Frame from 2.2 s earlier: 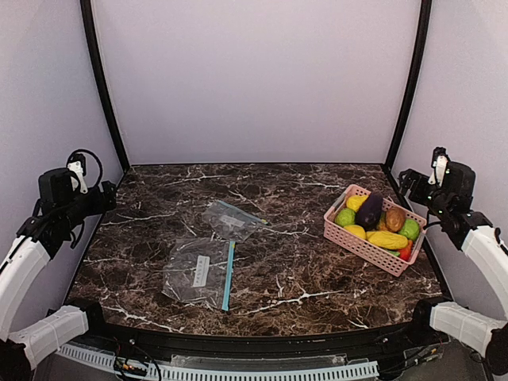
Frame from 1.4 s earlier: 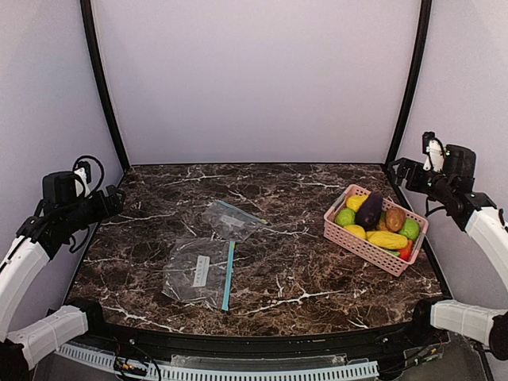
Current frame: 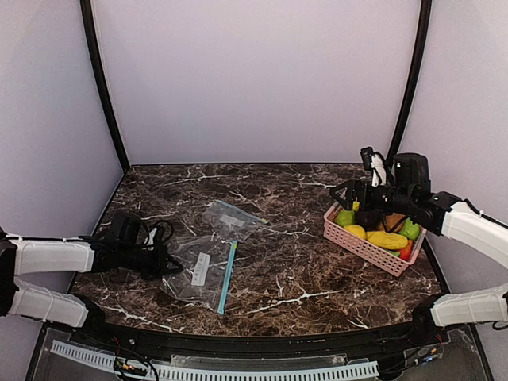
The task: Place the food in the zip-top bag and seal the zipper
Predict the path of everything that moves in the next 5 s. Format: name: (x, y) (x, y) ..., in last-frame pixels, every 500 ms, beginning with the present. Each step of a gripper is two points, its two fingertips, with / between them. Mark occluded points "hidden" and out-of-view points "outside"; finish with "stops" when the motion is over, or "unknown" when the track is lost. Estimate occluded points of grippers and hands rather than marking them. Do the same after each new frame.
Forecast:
large clear zip-top bag with blue zipper: (199, 271) (198, 229) (197, 202) (196, 201) (196, 202) (197, 203) (228, 203) (252, 217) (252, 247) stops
left gripper: (183, 267)/(183, 269) (178, 229)/(178, 231) (177, 206)/(177, 208) (177, 205)/(177, 207) (177, 206)/(177, 208) (178, 206)/(178, 209) (177, 202)/(177, 206) (190, 195)/(190, 202) (217, 189)/(217, 199) (227, 205)/(227, 212) (234, 213)/(234, 217)
right gripper: (329, 190)/(339, 204) (316, 188)/(324, 198) (275, 181)/(280, 187) (241, 163)/(246, 168) (238, 158)/(241, 162) (236, 154)/(236, 157) (248, 158)/(248, 161) (252, 178)/(252, 181) (242, 212)/(243, 215) (237, 217)/(238, 219) (237, 217)/(237, 220)

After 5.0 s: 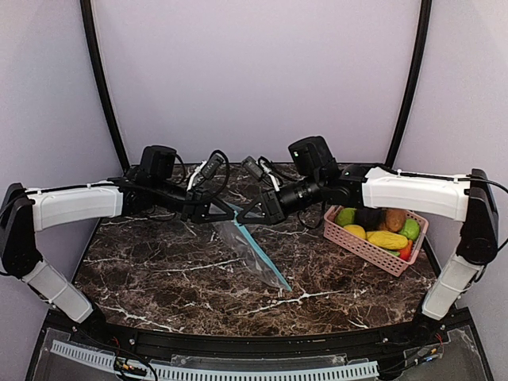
large clear zip-top bag with blue zipper: (253, 250) (253, 250) (253, 250) (250, 249) (245, 246) (238, 241) (230, 236) (222, 230) (216, 226) (212, 224) (211, 221)
left gripper: (234, 213)/(234, 217) (235, 214)/(235, 217) (235, 214)/(235, 216) (234, 213)/(234, 215) (231, 209)/(231, 211) (225, 201)/(225, 203) (217, 193)/(217, 195) (209, 185)/(209, 188) (203, 180)/(203, 182) (199, 176)/(199, 179) (198, 175)/(198, 178)
right gripper: (237, 217)/(237, 220) (237, 217)/(237, 220) (237, 217)/(237, 220) (237, 218)/(238, 221) (237, 222)/(238, 225) (237, 225)/(238, 227) (238, 228)/(239, 231) (240, 234)/(241, 236) (242, 238)/(243, 241) (243, 242)/(244, 245) (244, 235)/(245, 239)

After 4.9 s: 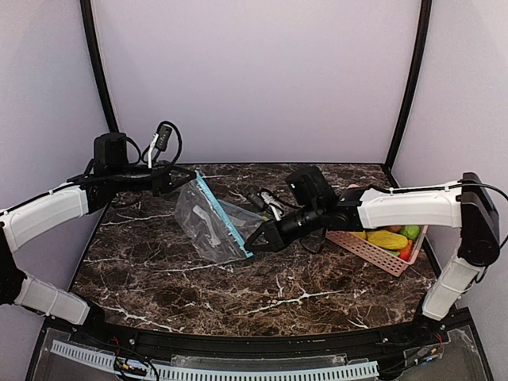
large clear zip-top bag with blue zipper: (210, 223) (214, 216) (227, 245) (230, 244) (230, 246) (231, 248) (234, 249) (232, 251) (235, 256) (237, 256) (242, 246)
left gripper: (196, 174)/(196, 176) (204, 179)/(204, 182) (217, 200)/(217, 202) (220, 205)/(220, 207) (221, 206)/(221, 208) (222, 208)/(222, 210) (223, 209)/(223, 211) (223, 210)/(223, 212) (224, 212)/(224, 214) (224, 210)/(224, 214) (224, 198)/(225, 210)
right gripper: (245, 245)/(245, 248) (241, 207)/(243, 213) (243, 209)/(244, 215) (241, 225)/(244, 231) (242, 230)/(245, 236) (243, 231)/(245, 237) (248, 233)/(251, 239) (246, 237)/(250, 242) (244, 243)/(247, 248) (240, 242)/(243, 247) (245, 233)/(246, 236)

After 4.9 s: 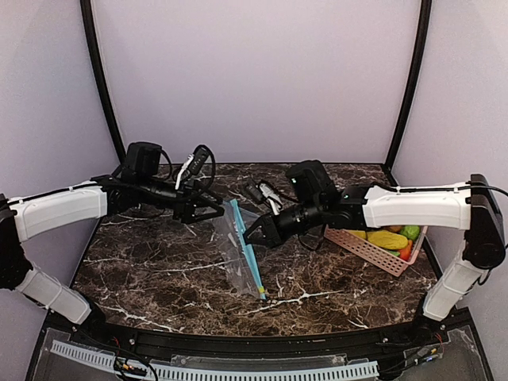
large clear zip-top bag with blue zipper: (240, 250) (251, 222) (246, 232) (244, 232) (247, 230) (247, 228) (231, 217) (229, 224) (239, 227) (240, 222) (241, 222)
left gripper: (222, 200)/(224, 213) (235, 183)/(234, 189) (240, 197)/(241, 203) (239, 206)/(239, 210) (235, 214)/(235, 217) (229, 220)/(229, 222) (212, 209)/(212, 211) (214, 221)/(214, 223) (219, 221)/(219, 223) (223, 214)/(223, 217) (223, 215)/(223, 218)
right gripper: (244, 237)/(245, 240) (257, 210)/(258, 213) (238, 222)/(239, 225) (236, 220)/(237, 223) (237, 220)/(238, 223) (240, 216)/(241, 219) (251, 207)/(252, 211) (246, 210)/(250, 221) (291, 199)/(302, 214) (353, 214)/(355, 229) (380, 223)/(401, 240)

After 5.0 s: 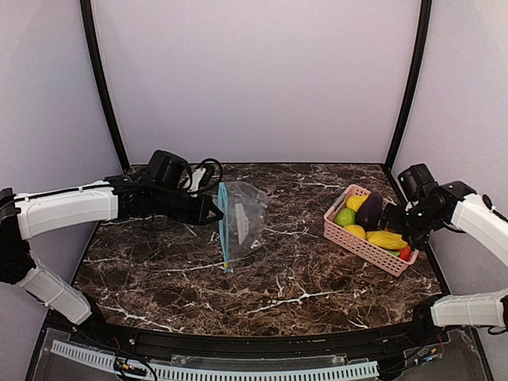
large clear zip-top bag with blue zipper: (240, 222) (244, 225) (247, 232) (236, 227) (204, 224) (196, 249) (213, 246) (219, 247) (221, 248) (227, 250) (231, 250)
yellow toy corn: (387, 240) (387, 240) (387, 240) (385, 236) (383, 229) (357, 211) (290, 194) (253, 193) (237, 199) (240, 199) (244, 218)
left gripper: (223, 215)/(223, 217) (225, 217)/(225, 220) (223, 223)/(223, 225) (218, 219)/(218, 222) (201, 217)/(201, 220) (217, 237)/(217, 240) (233, 229)/(233, 232) (237, 228)/(237, 231) (237, 229)/(237, 232) (237, 222)/(237, 224) (237, 223)/(237, 225)
right gripper: (380, 223)/(401, 240) (383, 226)/(399, 250) (382, 227)/(397, 248) (384, 224)/(396, 243) (386, 216)/(396, 233) (356, 193)/(364, 209) (287, 178)/(298, 197) (246, 178)/(259, 198) (230, 186)/(242, 207) (231, 187)/(242, 208) (233, 205)/(247, 224)

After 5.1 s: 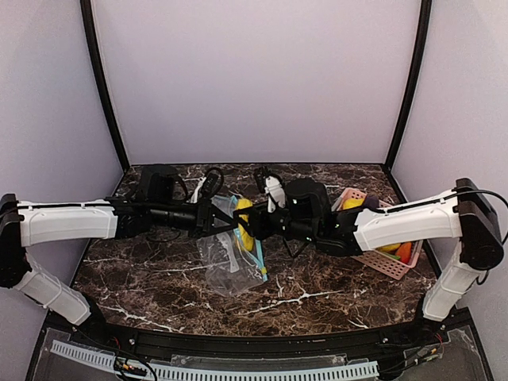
large clear zip-top bag with blue zipper: (231, 250) (231, 249) (231, 245) (232, 242) (235, 236) (234, 229) stops
yellow toy corn: (245, 225) (233, 250) (225, 265) (225, 263) (233, 256) (239, 250) stops
left gripper: (237, 224)/(237, 226) (236, 226)/(236, 228) (235, 222)/(235, 224) (231, 220)/(231, 223) (220, 219)/(220, 221) (217, 216)/(217, 218) (221, 215)/(221, 217) stops
right gripper: (234, 212)/(248, 230) (234, 217)/(250, 235) (239, 219)/(251, 234) (244, 223)/(250, 232) (253, 221)/(255, 225) (275, 206)/(280, 216) (321, 207)/(328, 221) (349, 222)/(357, 233) (348, 232)/(362, 241) (350, 234)/(367, 244) (349, 231)/(367, 241)

